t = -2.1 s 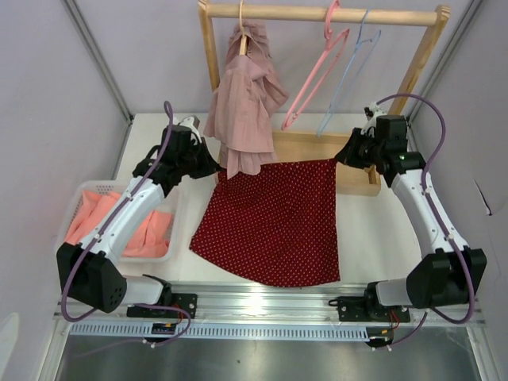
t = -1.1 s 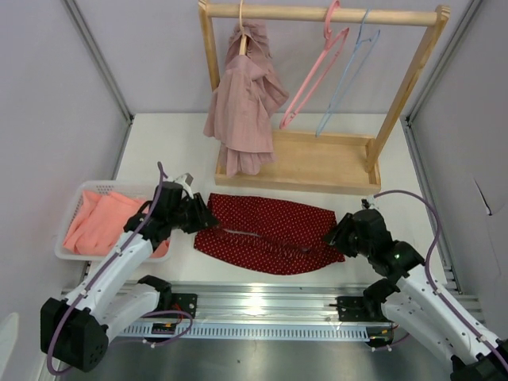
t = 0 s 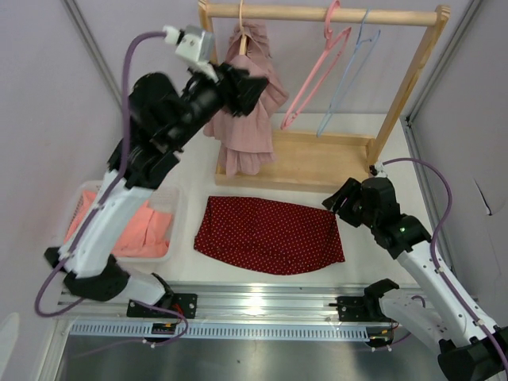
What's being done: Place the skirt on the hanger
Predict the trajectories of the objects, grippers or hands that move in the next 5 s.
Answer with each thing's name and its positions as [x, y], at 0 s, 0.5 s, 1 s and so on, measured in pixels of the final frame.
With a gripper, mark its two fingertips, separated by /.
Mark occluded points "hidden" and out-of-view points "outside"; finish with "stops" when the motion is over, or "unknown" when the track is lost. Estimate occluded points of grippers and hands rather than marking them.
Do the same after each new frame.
pink plastic hanger: [317, 69] [316, 70] [320, 70] [328, 67] [319, 64] [313, 70] [301, 115] [278, 197] [278, 235] [279, 240] [281, 243]
blue wire hanger: [352, 74] [352, 74] [352, 74] [349, 74] [354, 75] [365, 77] [371, 77] [376, 76] [368, 80] [370, 76] [351, 73]
robot's left gripper: [250, 72]/[268, 79] [299, 70]/[316, 80] [305, 80]/[318, 88] [312, 84]/[312, 84] [306, 81]/[306, 81] [292, 82]/[292, 82] [264, 130]/[264, 130] [249, 203]/[249, 203] [253, 244]/[253, 244] stops
robot's right gripper: [324, 202]/[337, 209] [322, 204]/[334, 210] [321, 206]/[333, 212] [322, 206]/[333, 212] [323, 208]/[334, 213] [323, 209]/[334, 215] [324, 210]/[335, 215] [328, 203]/[340, 209] [336, 205]/[346, 210] [318, 242]/[326, 244] [308, 238]/[320, 241]

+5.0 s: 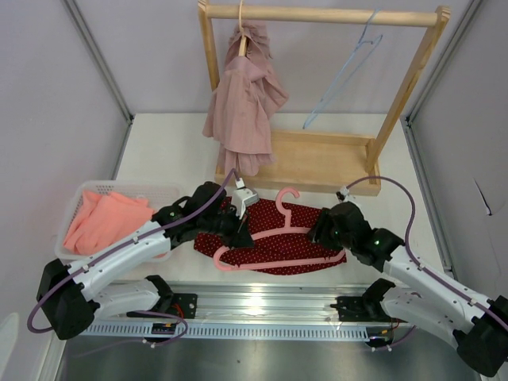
blue wire hanger: [348, 72] [359, 75] [364, 78] [355, 77] [361, 77] [362, 78] [362, 77] [361, 77] [360, 76] [357, 75] [354, 75]
robot's left gripper: [253, 244]/[253, 244] [253, 245]/[253, 245] [253, 245]/[253, 245] [253, 244]/[253, 244] [260, 227]/[267, 237] [277, 222]/[284, 232] [277, 223]/[284, 232] [274, 229]/[279, 235] stops
robot's right gripper: [307, 235]/[318, 238] [278, 202]/[295, 201] [266, 201]/[284, 199] [272, 201]/[277, 201] stops

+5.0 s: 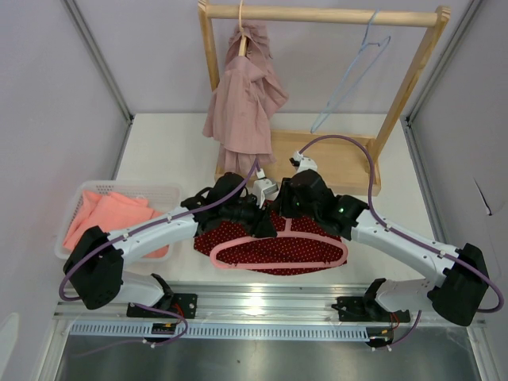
pink plastic hanger: [280, 244] [283, 241] [281, 240] [282, 237] [280, 237] [277, 242] [279, 247] [282, 247] [285, 241] [286, 234] [284, 238]
robot's left gripper: [274, 232]/[276, 235] [269, 234]/[274, 241] [268, 233]/[272, 236] [271, 233]/[271, 233] [267, 237]/[267, 237] [267, 244]/[267, 244] [266, 246]/[266, 246] [269, 243]/[269, 243] [270, 233]/[270, 233] [274, 232]/[274, 232] [272, 235]/[272, 235]
robot's right gripper: [274, 204]/[279, 204] [276, 201]/[282, 201] [276, 199]/[282, 200] [272, 200]/[288, 201] [293, 217]/[308, 219] [311, 253]/[320, 254] [309, 254]/[319, 256] [311, 255]/[318, 256] [315, 239]/[319, 240] [312, 234]/[322, 236] [315, 239]/[325, 240]

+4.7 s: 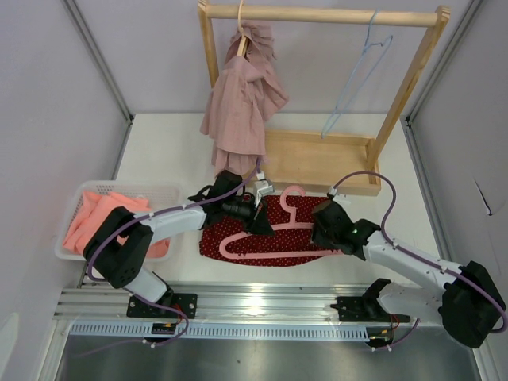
pink plastic hanger: [287, 235] [282, 239] [279, 242] [278, 240] [277, 236] [275, 233] [274, 229] [274, 229] [274, 229] [276, 227] [279, 224]
robot's left gripper: [275, 234]/[275, 234] [270, 238]/[270, 238] [268, 240]/[268, 240] [267, 239]/[267, 239] [266, 234]/[266, 234] [262, 227]/[262, 227] [262, 227]/[262, 227] [262, 228]/[262, 228] [262, 228]/[262, 228] [263, 230]/[263, 230] [265, 223]/[265, 223]
robot's right gripper: [312, 236]/[323, 238] [316, 240]/[325, 241] [314, 247]/[326, 249] [315, 247]/[321, 248] [311, 235]/[317, 235] [310, 225]/[315, 226] [313, 220]/[323, 223] [307, 230]/[316, 231] [312, 233]/[315, 233] [323, 229]/[323, 229] [334, 223]/[334, 223]

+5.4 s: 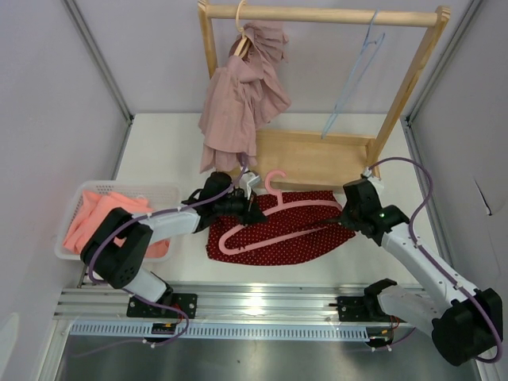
pink plastic hanger: [280, 219] [285, 225] [286, 229] [286, 228] [287, 227] [286, 227] [286, 227] [287, 224] [287, 218] [285, 212] [279, 206]
robot's left gripper: [267, 219]/[267, 219] [270, 225]/[270, 225] [268, 233]/[268, 233] [269, 232]/[269, 232] [270, 229]/[270, 229] [269, 230]/[269, 230] [270, 229]/[270, 229] [271, 228]/[271, 228] [270, 220]/[270, 220] [273, 212]/[273, 212] [263, 206]/[263, 206]
robot's right gripper: [345, 219]/[345, 219] [347, 229]/[347, 229] [331, 225]/[343, 229] [276, 241]/[285, 240] [246, 250]/[255, 247] [246, 250]/[255, 248] [253, 249]/[254, 249] [256, 242]/[256, 242] [257, 240]/[257, 240] [254, 242]/[254, 242] [261, 251]/[261, 251]

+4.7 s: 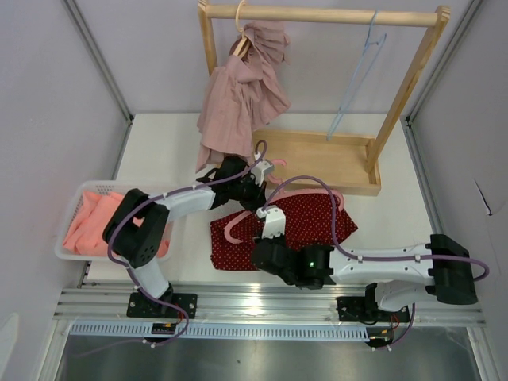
red polka-dot skirt: [280, 231] [279, 233] [278, 233] [274, 233] [266, 226] [259, 217] [252, 206] [259, 175] [275, 137] [290, 99] [291, 81]
pink plastic hanger: [283, 208] [277, 204] [272, 201] [267, 195] [262, 190] [258, 184] [254, 170] [263, 143] [276, 110] [289, 74] [284, 54]
robot's left gripper: [267, 208]/[267, 208] [261, 205]/[261, 205] [258, 202]/[258, 202] [255, 199]/[255, 199] [261, 182]/[261, 182] [248, 185]/[248, 185] [242, 178]/[242, 178] [256, 151]/[256, 151] [276, 121]/[276, 121] [282, 83]/[282, 83] [280, 64]/[280, 64]
robot's right gripper: [256, 246]/[257, 246] [273, 261]/[273, 261] [266, 270]/[267, 270] [269, 275]/[270, 275] [269, 274]/[271, 273] [293, 224]/[297, 224] [327, 182]/[334, 184] [327, 172]/[333, 173] [331, 174]/[336, 175] [341, 177]/[346, 177] [341, 179]/[346, 179]

